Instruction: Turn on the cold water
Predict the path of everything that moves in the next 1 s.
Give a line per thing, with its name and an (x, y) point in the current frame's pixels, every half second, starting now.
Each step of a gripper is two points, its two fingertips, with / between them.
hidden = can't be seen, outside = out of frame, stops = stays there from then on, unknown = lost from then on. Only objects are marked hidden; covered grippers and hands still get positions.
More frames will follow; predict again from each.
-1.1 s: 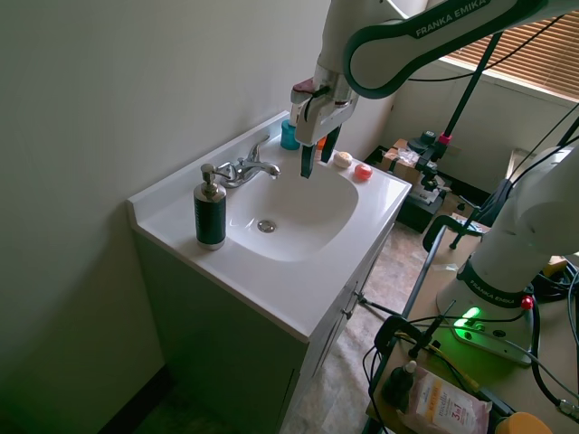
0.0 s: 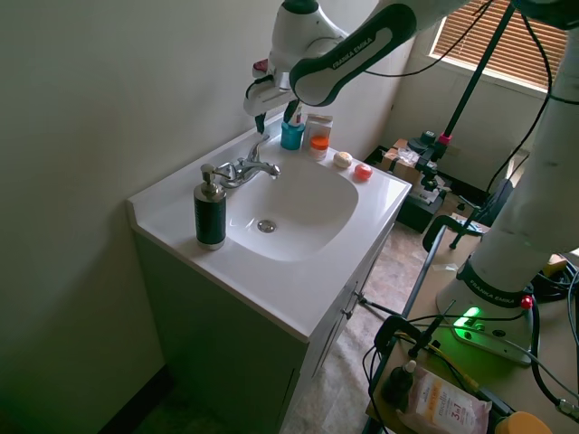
robot gripper: (261, 134)/(286, 122) (266, 141)/(290, 129) (279, 162)/(303, 150)

